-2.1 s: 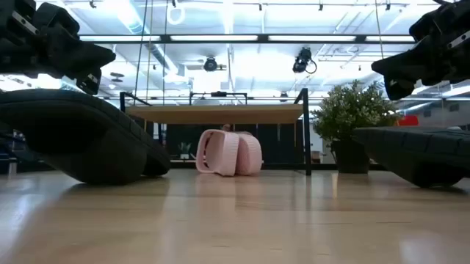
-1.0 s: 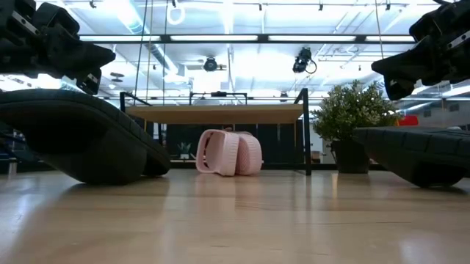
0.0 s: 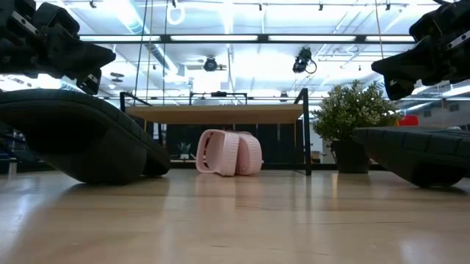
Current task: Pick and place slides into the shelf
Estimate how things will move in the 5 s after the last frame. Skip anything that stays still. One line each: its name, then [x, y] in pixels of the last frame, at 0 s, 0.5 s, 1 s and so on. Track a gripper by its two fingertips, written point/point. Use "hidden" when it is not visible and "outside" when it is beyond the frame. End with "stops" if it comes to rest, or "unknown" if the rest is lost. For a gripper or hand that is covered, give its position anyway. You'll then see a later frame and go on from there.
robot's left gripper: [115, 56]/[112, 54] [115, 56]/[112, 54] [114, 56]/[113, 54] [115, 56]/[112, 54] [115, 56]/[112, 53] [114, 56]/[113, 54] [114, 54]/[113, 52] [115, 55]/[112, 52] [114, 46]/[113, 44] [112, 22]/[110, 18] [125, 20]/[121, 15]
robot's right gripper: [373, 66]/[372, 67] [373, 66]/[372, 67] [373, 66]/[372, 67] [373, 66]/[372, 67] [373, 66]/[372, 67] [373, 66]/[372, 67] [373, 66]/[372, 67] [373, 66]/[372, 67] [372, 48]/[371, 50] [373, 19]/[370, 22] outside

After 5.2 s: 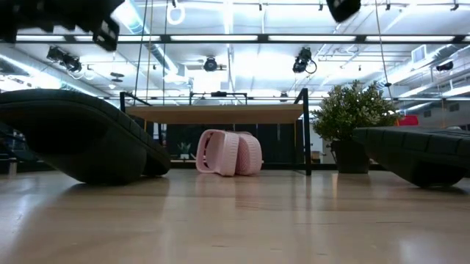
robot's right gripper: outside outside [409, 4]/[402, 11] [370, 52]/[368, 53] [373, 86]/[373, 92] [405, 133]/[407, 139] [384, 116]/[391, 131] [373, 119]/[380, 134] [373, 130]/[380, 143] [378, 131]/[385, 147] [367, 131]/[370, 141]

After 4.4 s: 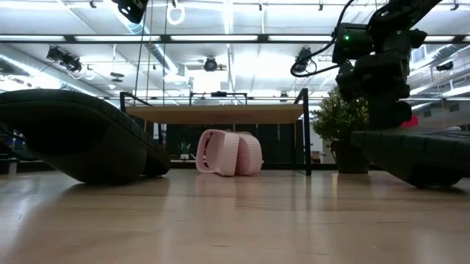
black slide sandal: [430, 154] [430, 154] [430, 155] [434, 154] [436, 153] [433, 154] [426, 146] [401, 119] [306, 53] [223, 13] [197, 29]
robot's right gripper: [375, 132]/[382, 146] [368, 131]/[373, 143] [369, 136]/[369, 136] [367, 127]/[369, 133] [380, 119]/[387, 137] [378, 127]/[386, 149] [380, 133]/[381, 145] [359, 78]/[357, 84] outside outside outside

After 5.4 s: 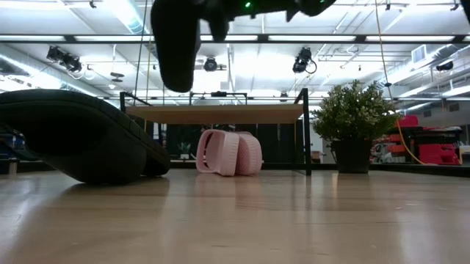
black slide sandal: [176, 40] [165, 62] [161, 69] [157, 74] [157, 81] [154, 80] [151, 79] [152, 82] [150, 87] stops
robot's right gripper: [180, 9]/[181, 6] [165, 45]/[166, 42] [160, 56]/[160, 52] [154, 66]/[155, 62] [157, 70]/[157, 66] [155, 69]/[156, 65] [154, 68]/[154, 64] [154, 72]/[155, 69] [153, 86]/[154, 79] [148, 79]/[150, 68] [148, 78]/[149, 70]

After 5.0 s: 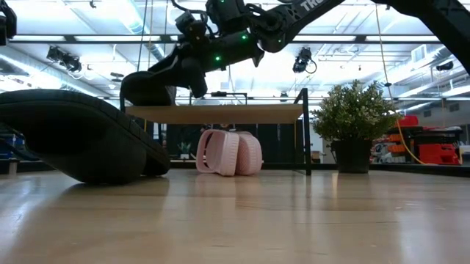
black slide sandal: [78, 134] [78, 134] [78, 134] [78, 134] [78, 134] [77, 137] [76, 144] [64, 155] stops
robot's right gripper: [148, 78]/[149, 70] [146, 75]/[147, 68] [143, 72]/[141, 68] [129, 55]/[125, 44] [84, 57]/[86, 34] outside/[11, 61] [18, 131]/[34, 87] [39, 150]/[46, 102] [51, 86]/[58, 45] [114, 143]/[99, 102] [106, 165]/[85, 121]

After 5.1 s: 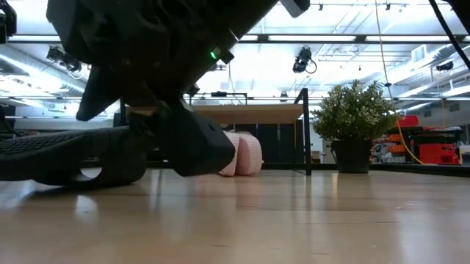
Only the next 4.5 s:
black slide sandal: [60, 155] [57, 154] [55, 156] [54, 153] [77, 100] [180, 43] [236, 12] hidden hidden hidden
robot's right gripper: [104, 165]/[83, 121] [80, 159]/[62, 115] [71, 171]/[61, 135] [61, 159]/[59, 144] [85, 86]/[84, 73] outside outside outside outside outside

